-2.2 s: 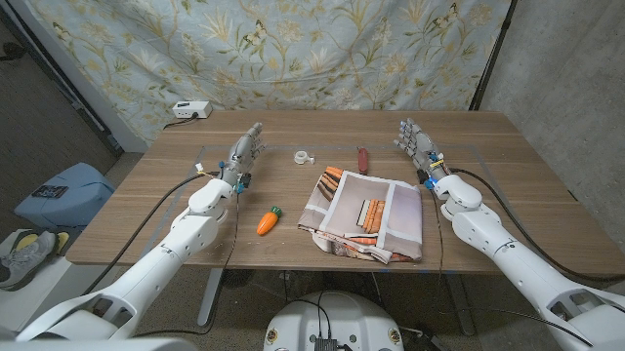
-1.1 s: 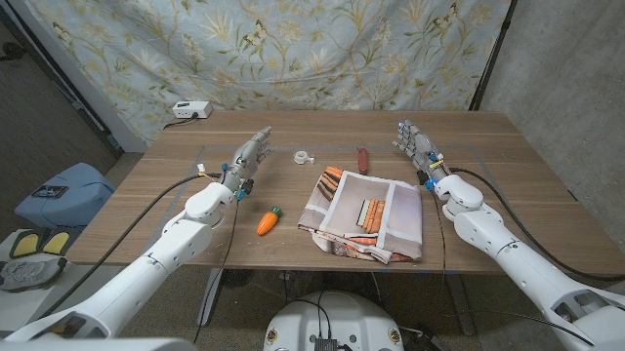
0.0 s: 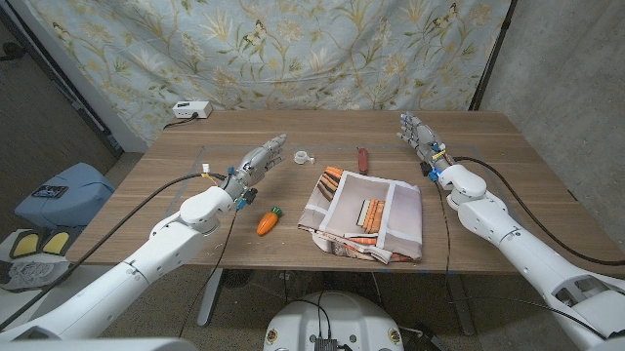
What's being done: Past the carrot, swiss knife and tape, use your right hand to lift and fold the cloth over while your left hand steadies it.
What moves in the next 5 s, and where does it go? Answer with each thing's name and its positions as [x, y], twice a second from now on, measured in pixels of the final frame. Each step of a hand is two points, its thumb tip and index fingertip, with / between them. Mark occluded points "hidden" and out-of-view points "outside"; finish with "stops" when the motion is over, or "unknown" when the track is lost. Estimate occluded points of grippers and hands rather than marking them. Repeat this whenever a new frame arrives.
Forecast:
left robot hand: [281, 150]/[285, 136] [286, 155]/[290, 140] [292, 160]/[298, 144] [296, 165]/[301, 149] [298, 173]/[302, 156] [300, 182]/[303, 164] [303, 191]/[305, 172] [306, 200]/[308, 181] [305, 206]/[307, 189] [303, 209]/[306, 196] [302, 212]/[304, 203]
right robot hand: [397, 135]/[403, 115] [401, 131]/[406, 113] [406, 130]/[410, 111] [411, 129]/[415, 111] [415, 127]/[417, 109] [419, 125]/[420, 107] [423, 125]/[423, 106] [426, 126]/[426, 107] stops

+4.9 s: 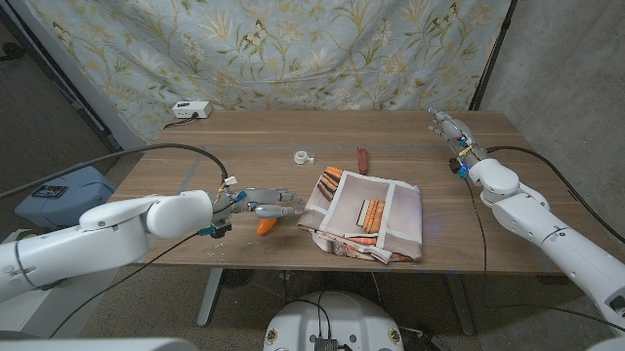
left robot hand: [302, 212]/[305, 202] [302, 214]/[304, 207] [303, 214]/[305, 209] [304, 214]/[305, 211] [306, 214]/[307, 211] [307, 213]/[308, 211] [309, 212]/[310, 211] [313, 212]/[314, 212] [317, 213]/[319, 213] stops
right robot hand: [429, 128]/[430, 109] [428, 130]/[427, 111] [424, 132]/[423, 114] [422, 133]/[421, 116] [420, 134]/[419, 116] [417, 134]/[416, 117] [415, 135]/[413, 117] [418, 134]/[416, 116] [421, 134]/[419, 115] [423, 136]/[420, 117] [423, 139]/[416, 122]

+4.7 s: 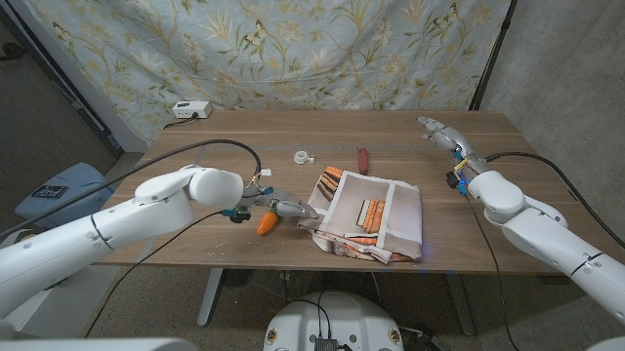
right robot hand: [423, 137]/[418, 119] [423, 140]/[415, 124] [422, 145]/[411, 128] [421, 146]/[409, 131] [420, 147]/[408, 135] [419, 147]/[406, 138] [421, 150]/[408, 144] [423, 158]/[410, 155] [421, 165]/[409, 164] [420, 173]/[407, 172] [418, 179]/[405, 179]

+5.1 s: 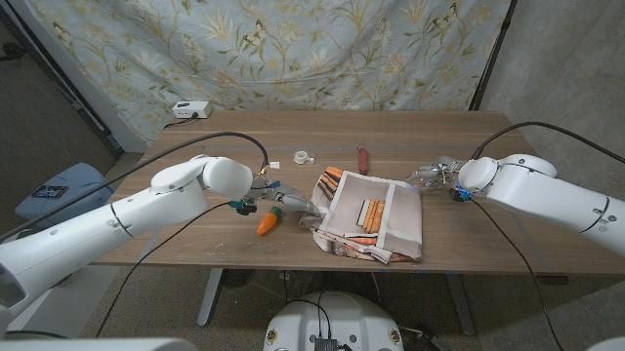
right robot hand: [418, 180]/[405, 180] [414, 183]/[403, 181] [409, 184]/[400, 182] [406, 186]/[398, 184] [404, 187]/[398, 186] [403, 187]/[398, 186] [405, 188]/[401, 187] [405, 189]/[402, 188] [403, 187]/[400, 186] [402, 183]/[399, 182] [400, 178]/[397, 177]

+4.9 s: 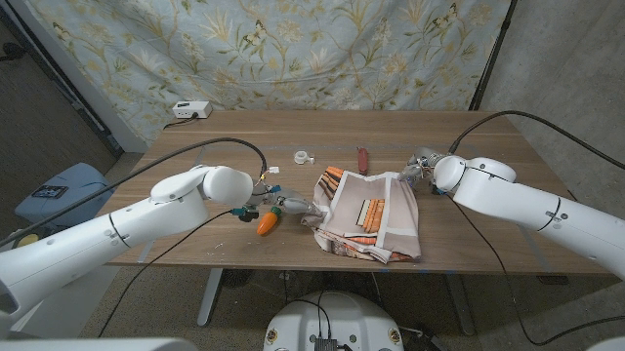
folded printed cloth: [364, 213] [364, 212] [364, 211] [363, 211] [362, 210] [359, 211] [356, 211] [353, 211] [350, 210] [346, 209] [344, 209]
right robot hand: [400, 179]/[397, 178] [396, 174]/[393, 173] [392, 169]/[389, 167] [388, 164]/[385, 162] [383, 163]/[380, 161] [375, 161]/[371, 159] [365, 157]/[361, 156] [357, 155]/[353, 154] [350, 155]/[346, 154] [341, 154]/[337, 153] [332, 154]/[328, 153]

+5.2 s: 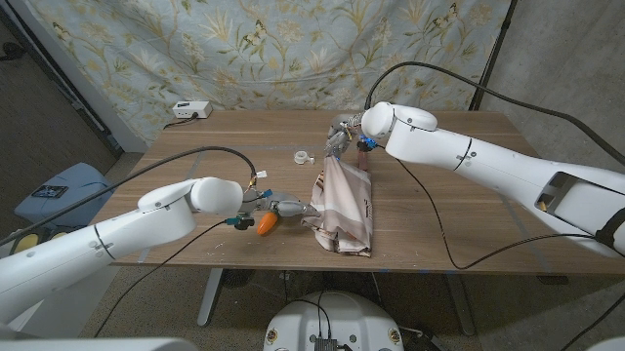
left robot hand: [316, 213]/[320, 215] [315, 213]/[318, 215] [311, 213]/[314, 215] [309, 209]/[312, 213] [306, 206]/[310, 211] [305, 202]/[310, 208] [310, 197]/[315, 202] [316, 193]/[321, 197] [322, 193]/[326, 197] [325, 198]/[329, 202] [322, 203]/[327, 208]
right robot hand: [329, 155]/[325, 154] [323, 160]/[319, 159] [317, 164]/[313, 163] [315, 165]/[311, 164] [313, 167]/[308, 166] [310, 167]/[305, 166] [309, 164]/[303, 163] [308, 160]/[300, 159] [313, 156]/[304, 153] [321, 149]/[313, 145] [331, 146]/[323, 142]

